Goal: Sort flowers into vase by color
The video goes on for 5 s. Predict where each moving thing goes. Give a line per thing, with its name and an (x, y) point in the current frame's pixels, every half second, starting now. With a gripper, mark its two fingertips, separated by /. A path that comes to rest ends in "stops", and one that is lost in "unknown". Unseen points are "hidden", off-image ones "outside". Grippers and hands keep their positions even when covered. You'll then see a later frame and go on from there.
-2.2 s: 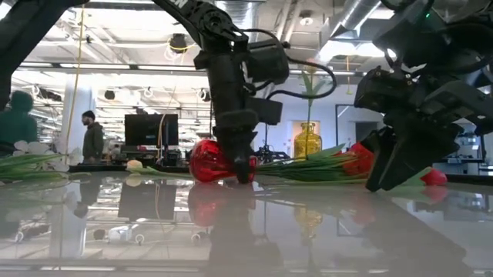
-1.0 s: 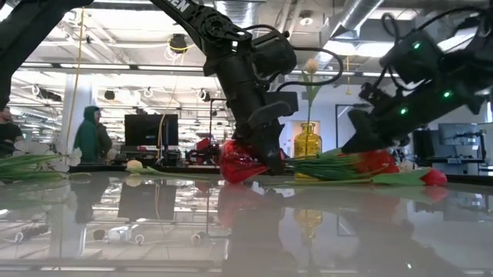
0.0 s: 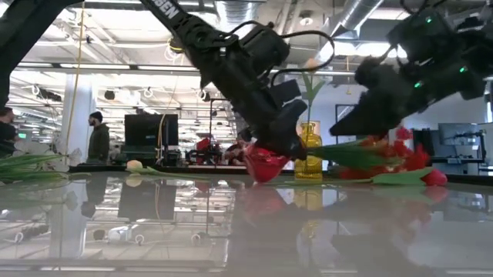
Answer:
red glass vase: (271, 159) (267, 153) (244, 145) (251, 101) (260, 87) (261, 95) (258, 103) (256, 111) (255, 138) (252, 150) (253, 150)
bunch of small red flowers: (360, 155) (348, 131) (310, 103) (290, 47) (291, 25) (295, 27) (300, 33) (304, 38) (304, 79) (305, 96) (303, 96)
peach tulip: (310, 102) (310, 102) (310, 102) (294, 101) stops
robot's left gripper: (286, 180)/(292, 182) (303, 167)/(311, 166) (263, 134)/(270, 130) (257, 86)/(262, 79) (276, 61)/(281, 54) (284, 63)/(287, 55) (276, 56)/(278, 45) (274, 89)/(278, 82) (275, 121)/(281, 117) (271, 135)/(279, 132) (272, 135)/(280, 132)
robot's right gripper: (329, 132)/(329, 133) (356, 49)/(355, 49) (369, 36)/(369, 36) (335, 72)/(335, 72) (290, 57)/(291, 57) (281, 31)/(281, 32) (286, 52)/(286, 53) (341, 104)/(340, 105) (336, 106)/(335, 107) (312, 134)/(312, 135) (275, 146)/(275, 146)

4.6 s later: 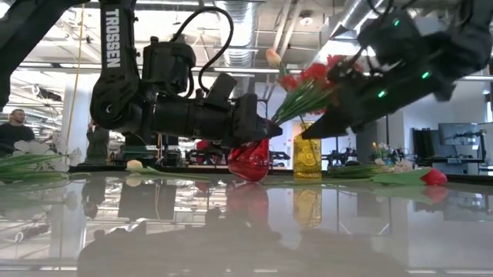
bunch of small red flowers: (305, 98) (303, 96) (301, 94) (299, 92) (301, 94) (302, 96) (304, 99) (293, 93) (282, 87) (275, 83) (275, 83)
robot's left gripper: (271, 135)/(280, 132) (272, 133)/(280, 131) (274, 125)/(282, 122) (274, 128)/(282, 125) (280, 134)/(289, 132) (277, 134)/(287, 133) (275, 137)/(288, 136) (263, 142)/(274, 143) (256, 131)/(264, 132) (223, 111)/(230, 106) (298, 83)/(306, 68)
robot's right gripper: (303, 137)/(303, 137) (275, 146)/(275, 146) (280, 126)/(280, 126) (280, 127)/(281, 127) (280, 137)/(280, 137) (280, 136)/(280, 136) (279, 136)/(279, 136) (269, 129)/(269, 128) (271, 134)/(271, 134) (301, 138)/(301, 138) (382, 127)/(381, 127)

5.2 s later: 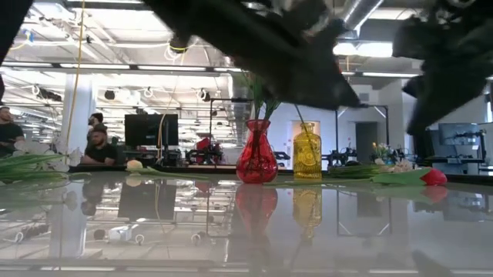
red tulip: (377, 179) (377, 179) (378, 179) (379, 180) (369, 162) (315, 119) (289, 83) (273, 50) (257, 17) (276, 22) (285, 17)
robot's left gripper: (338, 107)/(355, 105) (360, 173)/(374, 182) (355, 168)/(367, 174) (347, 194)/(354, 197) (332, 163)/(332, 163) (290, 118)/(290, 118) (266, 27)/(266, 27) outside outside outside outside
robot's right gripper: (408, 133)/(408, 133) (458, 130)/(457, 131) (458, 131)/(456, 131) (443, 127)/(442, 127) (479, 94)/(477, 95) outside (474, 57)/(472, 58) (346, 53)/(345, 55) outside outside outside

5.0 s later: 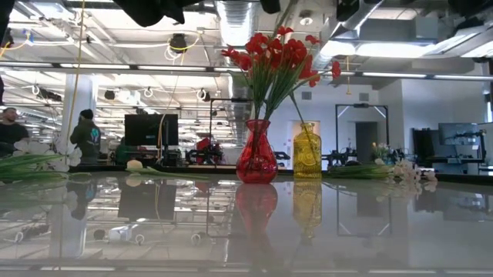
red tulip: (285, 17) (343, 19) (371, 27) (361, 38) (342, 38) (287, 14) (252, 19) (255, 29) (258, 40) (257, 48) (233, 63)
robot's left gripper: outside outside outside outside outside outside outside (255, 8)/(255, 8) (263, 45)/(263, 45) (269, 72)/(270, 72) (233, 85)/(238, 84)
robot's right gripper: outside outside outside (348, 33)/(347, 33) (346, 35)/(345, 36) (373, 33)/(359, 48) (393, 43)/(374, 57) (395, 47)/(375, 59) (379, 47)/(364, 59) (379, 47)/(364, 59) (384, 54)/(368, 64)

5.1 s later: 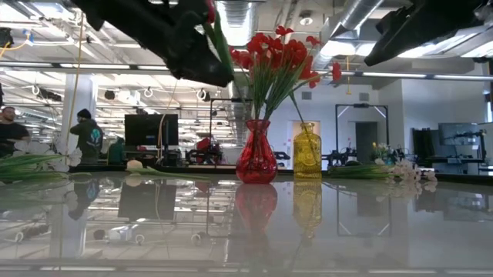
red tulip: (229, 65) (229, 65) (229, 65) (232, 70) (236, 75) (239, 79) stops
pale yellow tulip: (160, 172) (160, 172) (160, 172) (160, 172) (160, 172) (156, 171) (124, 163) (54, 121) (34, 74) (63, 72) (138, 83)
robot's left gripper: (228, 84)/(233, 81) (169, 75)/(167, 65) (142, 98)/(141, 96) (135, 146)/(144, 150) (160, 155)/(150, 163) (159, 167)/(147, 171) (134, 168)/(133, 168) (89, 119)/(89, 119) (53, 70)/(53, 70) (72, 44)/(72, 44) (227, 56)/(227, 56)
robot's right gripper: (384, 55)/(367, 64) (385, 53)/(374, 59) (372, 69)/(368, 71) (370, 78)/(365, 79) (371, 78)/(365, 79) (363, 76)/(359, 77) (361, 78)/(357, 79) (354, 70)/(351, 72) (388, 38)/(368, 50) (455, 5)/(410, 25) outside/(432, 43)

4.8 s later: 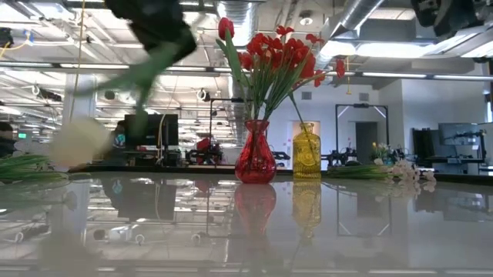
pale yellow tulip: (123, 92) (168, 65) (183, 58) (198, 51) (194, 48) (365, 37) (373, 32) (347, 43) (321, 53) (311, 63) (304, 73)
robot's left gripper: (179, 41)/(179, 41) (235, 43)/(235, 43) (244, 42)/(244, 42) (246, 43)/(246, 43) (249, 53)/(252, 48) (219, 54)/(224, 36) (200, 41)/(198, 27) (213, 19)/(210, 2) (210, 25)/(206, 9) (208, 32)/(205, 17) (208, 31)/(205, 16)
robot's right gripper: outside/(439, 31) (424, 21)/outside (341, 15)/outside (269, 55)/(259, 21) (257, 60)/(257, 58) (348, 23)/(347, 23) outside (346, 31)/(346, 31) (312, 58)/(312, 59) (307, 58)/(307, 59) (299, 71)/(300, 72)

